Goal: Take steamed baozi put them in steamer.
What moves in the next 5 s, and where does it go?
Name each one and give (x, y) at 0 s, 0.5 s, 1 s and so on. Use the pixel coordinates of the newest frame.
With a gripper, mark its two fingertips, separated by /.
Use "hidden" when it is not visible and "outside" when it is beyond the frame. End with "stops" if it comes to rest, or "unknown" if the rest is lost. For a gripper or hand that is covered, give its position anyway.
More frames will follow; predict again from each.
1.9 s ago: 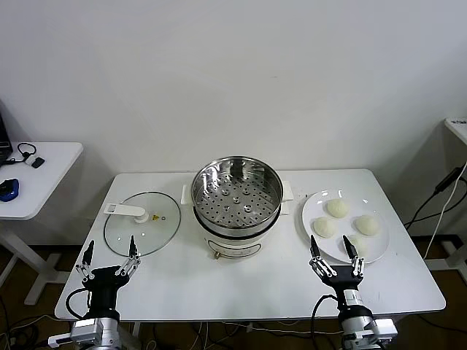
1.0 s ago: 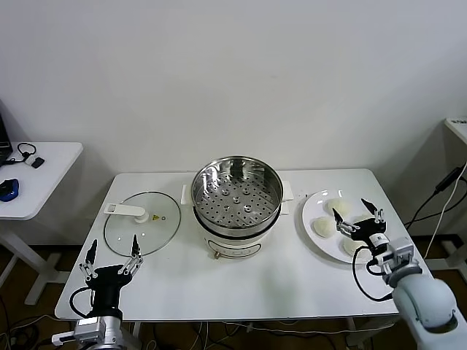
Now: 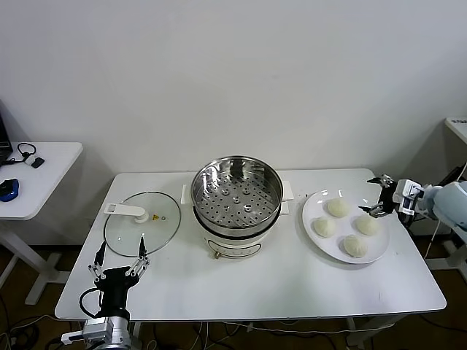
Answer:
white baozi: (337, 208) (337, 208) (337, 208) (337, 208) (337, 208) (337, 208) (337, 208) (336, 198) (316, 176) (285, 165) (251, 160)
robot's left gripper: (104, 238)/(142, 233) (104, 239)/(141, 234) (101, 241)/(139, 236) (97, 243)/(134, 237) (96, 244)/(133, 238) (98, 243)/(135, 237) (98, 243)/(134, 237) stops
robot's right gripper: (367, 184)/(359, 209) (351, 189)/(352, 214) (346, 189)/(352, 212) (343, 191)/(349, 213) (337, 197)/(343, 218) (335, 199)/(340, 218) (337, 201)/(341, 218) (336, 192)/(342, 208) (305, 166)/(316, 183) (272, 157)/(290, 170) (238, 156)/(258, 166)

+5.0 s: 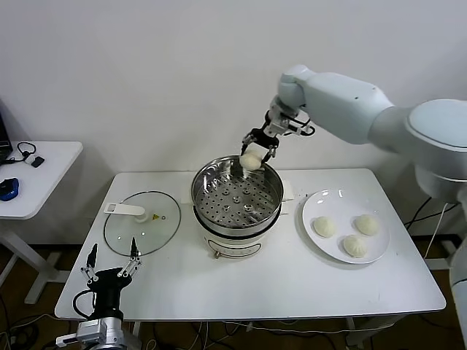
white baozi: (251, 160) (241, 171) (234, 178) stops
robot's left gripper: (96, 240)/(133, 234) (92, 241)/(130, 234) (92, 240)/(130, 234) (91, 240)/(129, 233) (91, 240)/(129, 233) (91, 240)/(130, 233) (91, 241)/(129, 234) (86, 242)/(125, 235) (84, 242)/(123, 236) stops
robot's right gripper: (238, 156)/(258, 166) (225, 171)/(244, 180) (225, 175)/(243, 184) (225, 166)/(248, 177) (238, 162)/(263, 175) (275, 170)/(298, 188) (316, 184)/(327, 207) (327, 204)/(335, 227) (326, 215)/(332, 237) (322, 216)/(328, 238) (323, 218)/(329, 236)

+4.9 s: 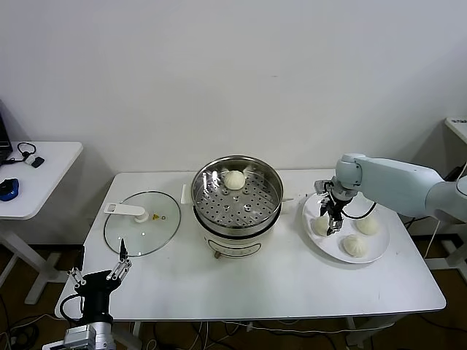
white baozi: (325, 226) (325, 222) (311, 192) (269, 174) (244, 184) (220, 193) (214, 195) stops
robot's left gripper: (82, 242)/(122, 235) (81, 242)/(121, 235) (88, 238)/(127, 231) (90, 236)/(129, 230) (88, 237)/(127, 230) (86, 239)/(125, 232) (84, 238)/(124, 231) (84, 237)/(124, 231) (84, 239)/(124, 233) (85, 242)/(126, 236) (87, 243)/(127, 237)
robot's right gripper: (322, 217)/(328, 236) (324, 215)/(330, 231) (309, 186)/(316, 203) (268, 168)/(275, 186) (231, 175)/(237, 192) (214, 187)/(219, 204) (211, 180)/(217, 202) (257, 168)/(267, 190) (318, 183)/(331, 205) (346, 215)/(360, 239) (353, 230)/(367, 254)

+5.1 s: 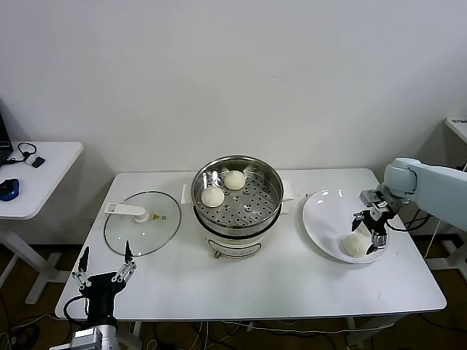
white baozi: (355, 245) (355, 245) (337, 225) (318, 205) (299, 184) (264, 195) (243, 206) (236, 211) stops
robot's right gripper: (353, 232)/(367, 255) (352, 235)/(365, 258) (351, 237)/(361, 255) (339, 220)/(350, 238) (296, 179)/(312, 195) (253, 188)/(275, 199) (232, 202)/(255, 208) (223, 207)/(249, 212) (240, 189)/(268, 197) (305, 170)/(330, 185) (354, 188)/(372, 208)

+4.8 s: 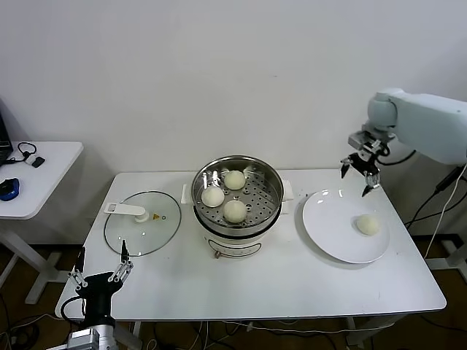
white baozi: (368, 225) (368, 225) (368, 225) (368, 224) (368, 221) (339, 194) (296, 175) (271, 184) (262, 190) (258, 192) (258, 192)
robot's right gripper: (341, 177)/(361, 196) (364, 200)/(380, 220) (368, 212)/(382, 232) (363, 214)/(376, 235) (366, 216)/(375, 232) (345, 185)/(355, 201) (296, 165)/(305, 183) (270, 177)/(277, 195) (262, 184)/(267, 201) (259, 174)/(264, 196) (261, 144)/(254, 169)

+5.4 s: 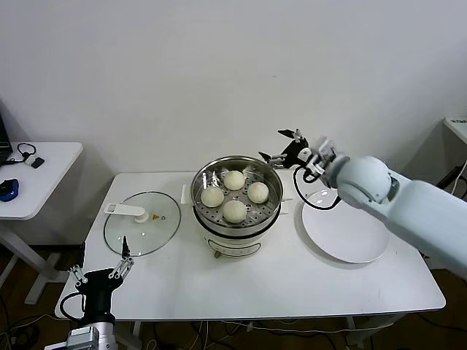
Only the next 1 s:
robot's right gripper: (277, 134)/(258, 155) (313, 131)/(284, 145) (343, 208)/(312, 211)

